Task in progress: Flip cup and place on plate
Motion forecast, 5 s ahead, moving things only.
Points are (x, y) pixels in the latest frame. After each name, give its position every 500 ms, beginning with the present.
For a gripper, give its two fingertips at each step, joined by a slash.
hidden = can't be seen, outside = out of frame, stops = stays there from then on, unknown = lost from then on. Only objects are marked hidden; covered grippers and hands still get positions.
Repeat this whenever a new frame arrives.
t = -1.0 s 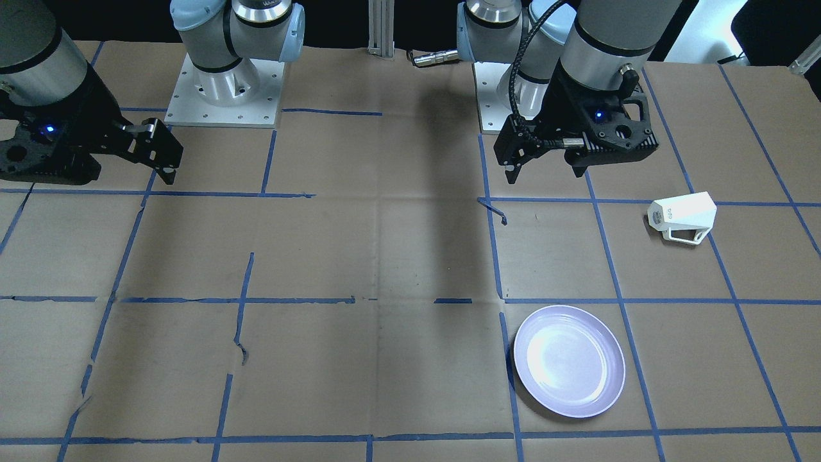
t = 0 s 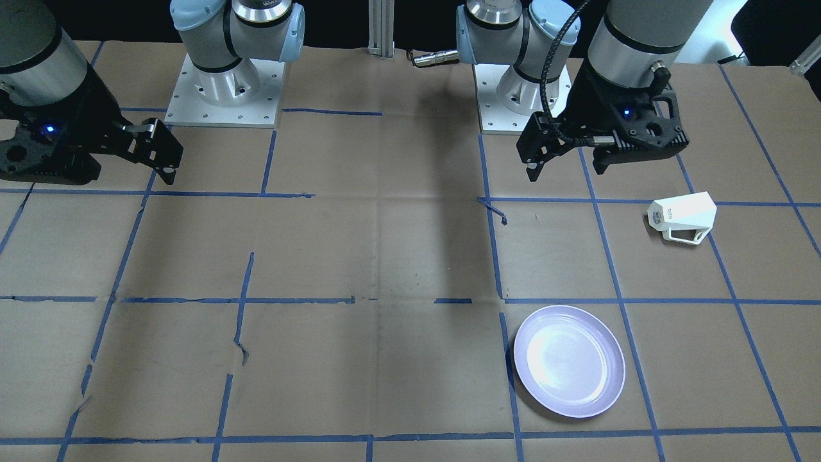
white angular cup with handle: (682, 216) (682, 216) (682, 216) (682, 216) (682, 216) (682, 216) (682, 216) (682, 216) (685, 214) (691, 209) (703, 208)
robot's left gripper: (625, 166)/(565, 172) (757, 149)/(700, 149) outside/(798, 122) outside/(798, 130) (782, 179)/(770, 163) (738, 200)/(744, 181) (709, 206)/(726, 185) (697, 209)/(716, 189) (700, 205)/(704, 199) (715, 194)/(716, 193) (758, 160)/(759, 159)

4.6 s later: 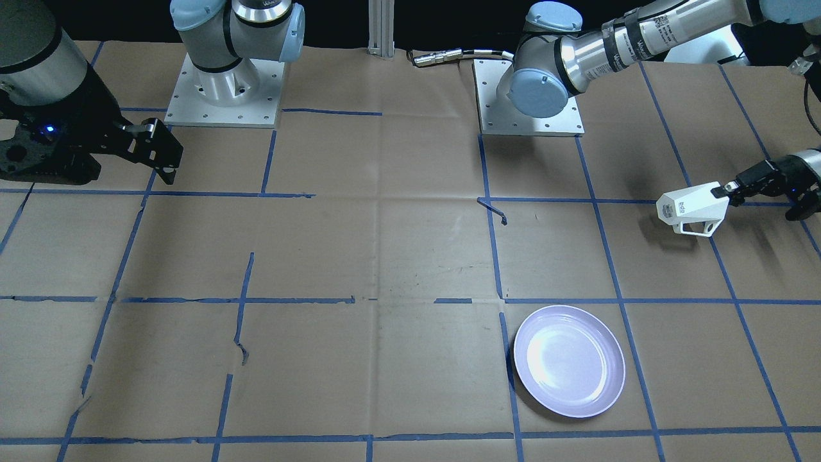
white angular cup with handle: (693, 208) (707, 208) (721, 209) (718, 223) (669, 274) (630, 314) (595, 347) (588, 345) (580, 343) stops
robot's left gripper: (727, 186)/(728, 185) (765, 153)/(766, 152) (762, 165)/(763, 164) (720, 208)/(719, 208) (645, 259)/(643, 259) (608, 300)/(606, 300) (577, 337)/(575, 336) (561, 343)/(558, 342) (590, 339)/(549, 331) (603, 268)/(543, 264) (563, 183)/(502, 185)

